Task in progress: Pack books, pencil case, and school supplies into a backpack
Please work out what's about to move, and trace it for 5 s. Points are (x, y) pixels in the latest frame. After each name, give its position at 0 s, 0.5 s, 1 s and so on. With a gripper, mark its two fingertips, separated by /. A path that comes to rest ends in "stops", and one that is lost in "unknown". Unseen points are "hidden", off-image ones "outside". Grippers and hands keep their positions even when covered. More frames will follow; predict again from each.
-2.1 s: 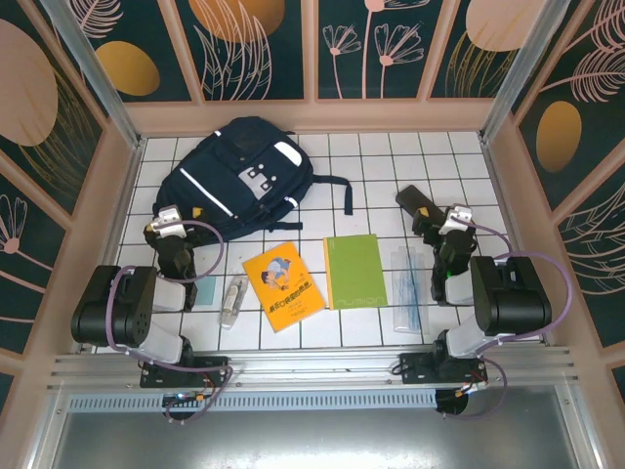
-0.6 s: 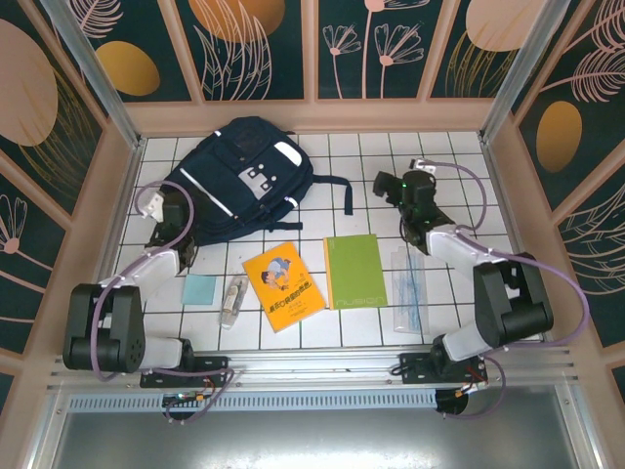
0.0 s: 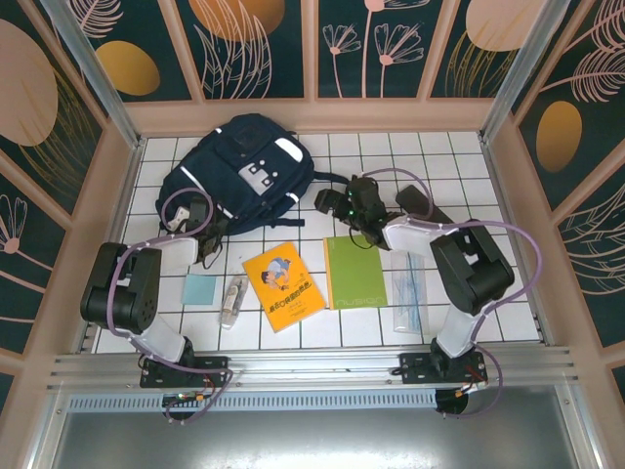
navy blue backpack: (237, 176) (242, 179) (247, 179) (264, 173) (281, 167) (298, 161) (298, 161) (298, 161) (300, 162) (303, 163) (307, 164)
robot's left gripper: (203, 229)/(203, 227) (207, 231)/(207, 231) (208, 227)/(208, 227) (232, 204)/(234, 197) (248, 193)/(258, 185) (283, 208)/(292, 206) (292, 203)/(309, 199) (304, 188)/(312, 186) (297, 195)/(302, 194) (297, 199)/(298, 199) (289, 202)/(289, 202)
robot's right gripper: (322, 195)/(349, 203) (292, 187)/(311, 197) (302, 192)/(302, 193) (334, 187)/(334, 187) (343, 162)/(343, 162) (342, 162)/(342, 162) (341, 162)/(341, 162) (341, 159)/(341, 159) (346, 167)/(346, 167) (348, 170)/(348, 170) (353, 172)/(353, 172)

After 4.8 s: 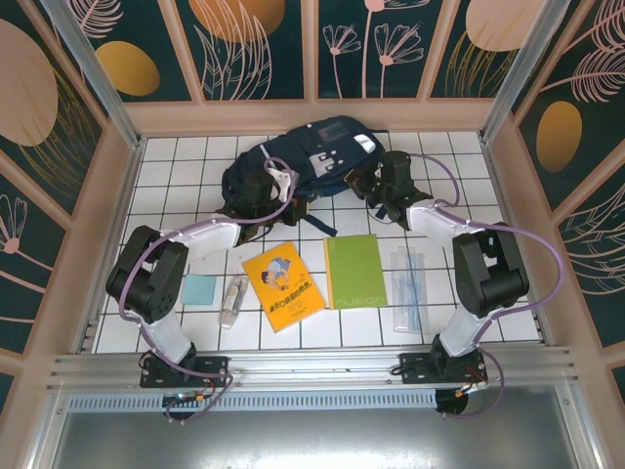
navy blue backpack: (304, 163) (312, 165) (320, 168) (326, 169) (332, 171) (336, 172) (337, 173) (336, 174) (332, 176) stops
robot's left gripper: (295, 202)/(295, 202) (287, 204)/(287, 204) (270, 219)/(271, 219) (286, 224)/(286, 224) (294, 225)/(294, 225) (293, 223)/(293, 223) (279, 218)/(279, 218) (260, 212)/(261, 212) (267, 221)/(267, 221) (295, 229)/(295, 229) (317, 227)/(318, 227)
robot's right gripper: (350, 173)/(351, 173) (355, 170)/(355, 170) (371, 165)/(371, 165) (365, 178)/(383, 199) (322, 206)/(335, 228) (318, 211)/(319, 211) (327, 212)/(327, 212) (335, 210)/(336, 210) (348, 202)/(348, 203) (367, 196)/(372, 198) (357, 210)/(378, 230)

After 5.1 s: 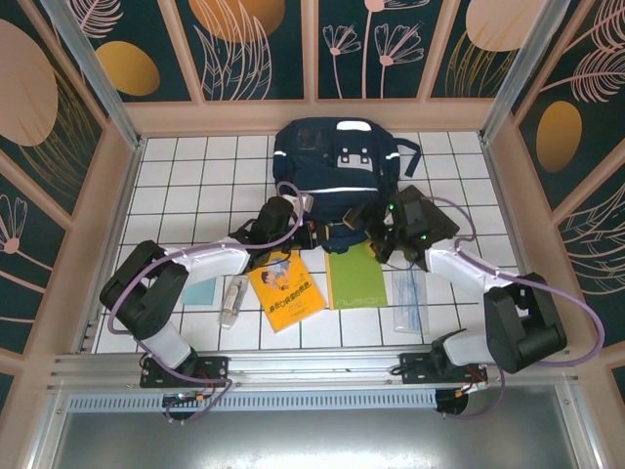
orange picture book: (284, 286) (284, 286) (284, 286) (284, 286) (284, 286) (284, 286) (284, 286) (285, 286) (287, 285) (285, 281) (285, 274)
small clear plastic case: (233, 301) (233, 301) (233, 301) (233, 301) (233, 301) (233, 301) (233, 301) (235, 301) (240, 298) (244, 295) (246, 293)
robot's left gripper: (318, 227)/(319, 227) (316, 231)/(316, 231) (299, 226)/(299, 226) (277, 211)/(278, 211) (266, 189)/(266, 188) (253, 185)/(266, 179) (222, 190)/(250, 172) (226, 259)/(248, 239) (241, 269)/(259, 249) (242, 265)/(260, 244) (239, 265)/(257, 243)
robot's right gripper: (347, 217)/(366, 238) (344, 217)/(347, 229) (362, 219)/(363, 220) (368, 214)/(370, 215) (366, 216)/(368, 218) (352, 217)/(362, 223) (328, 231)/(354, 239) (297, 256)/(317, 255) (290, 272)/(308, 266) (282, 265)/(299, 260) (287, 262)/(288, 262)

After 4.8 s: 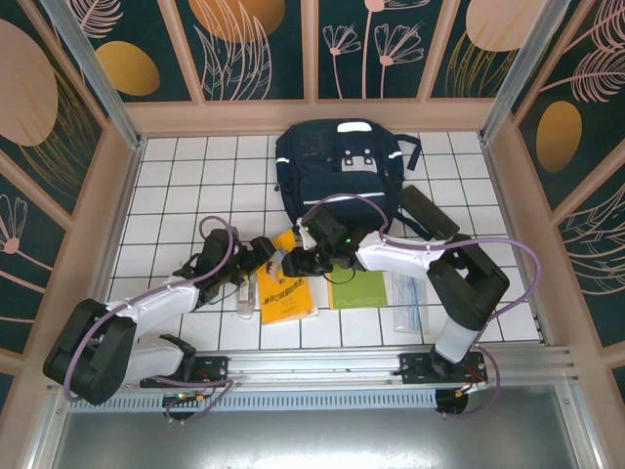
orange picture book: (284, 278) (287, 266) (290, 254) (287, 233) (283, 211) (290, 190) (293, 183) (318, 177) (365, 182) (415, 195) (417, 199)
robot's left gripper: (242, 265)/(259, 244) (232, 255)/(251, 231) (255, 245)/(266, 224) (268, 236)/(269, 233) (252, 195)/(253, 192) (256, 166)/(256, 162) (261, 175)/(260, 172) (266, 185)/(268, 164) (294, 159)/(316, 153) (317, 191)/(339, 201) (317, 200)/(336, 212)
robot's right gripper: (283, 267)/(293, 266) (291, 255)/(291, 255) (300, 234)/(300, 234) (307, 239)/(308, 240) (305, 220)/(327, 228) (294, 209)/(307, 223) (296, 193)/(300, 206) (311, 190)/(312, 192) (396, 175)/(398, 177) (415, 206)/(417, 208) (416, 211)/(418, 213)

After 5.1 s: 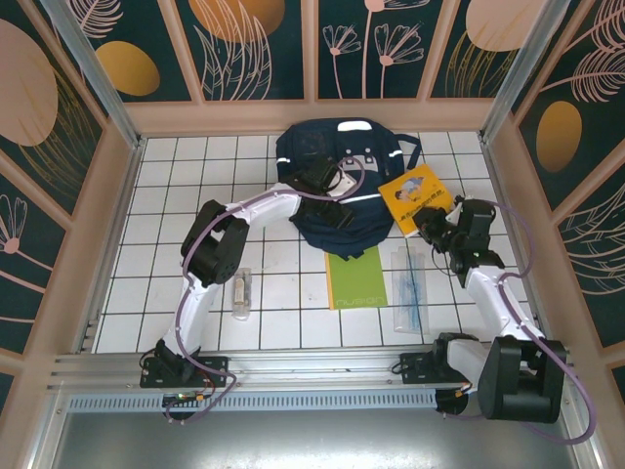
orange picture book: (418, 199) (419, 198) (425, 198) (436, 199) (418, 201) (374, 198) (356, 188) (337, 178) (332, 173) hidden hidden
robot's left gripper: (317, 201)/(337, 213) (322, 200)/(342, 212) (324, 211)/(332, 216) (336, 198)/(336, 198) (332, 165)/(332, 164) (335, 159)/(335, 159) (334, 157)/(335, 157) (330, 154)/(330, 153) (322, 149)/(323, 149) (304, 172)/(318, 165) (283, 214)/(298, 206)
robot's right gripper: (418, 210)/(420, 212) (421, 208)/(423, 211) (421, 208)/(423, 211) (443, 212)/(445, 215) (416, 216)/(418, 218) (369, 202)/(371, 204) (344, 178)/(345, 181) (339, 168)/(347, 188) (354, 184)/(374, 204) (366, 255)/(390, 264) (369, 260)/(390, 264)

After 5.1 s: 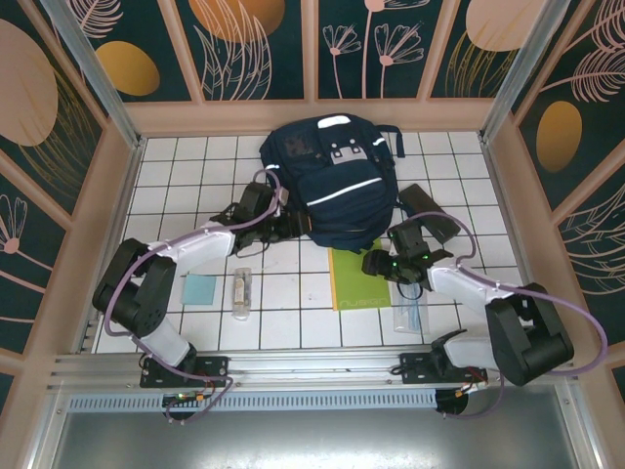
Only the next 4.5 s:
green notebook: (358, 273) (337, 267) (326, 264) (325, 264) (326, 263) (326, 264) (324, 267) (323, 270) (324, 273) (325, 277)
robot's left gripper: (283, 229)/(298, 221) (280, 257)/(296, 250) (284, 270)/(299, 263) (286, 269)/(300, 261) (289, 269)/(298, 262) (291, 270)/(303, 261) (291, 270)/(304, 261) (286, 268)/(300, 257) (290, 269)/(304, 258) (300, 257)/(301, 255)
robot's right gripper: (367, 262)/(388, 264) (345, 264)/(364, 263) (332, 261)/(349, 260) (332, 261)/(349, 260) (332, 261)/(349, 260) (338, 259)/(348, 261) (344, 261)/(344, 261) (338, 264)/(339, 264) (342, 267)/(342, 267) (342, 273)/(342, 273)

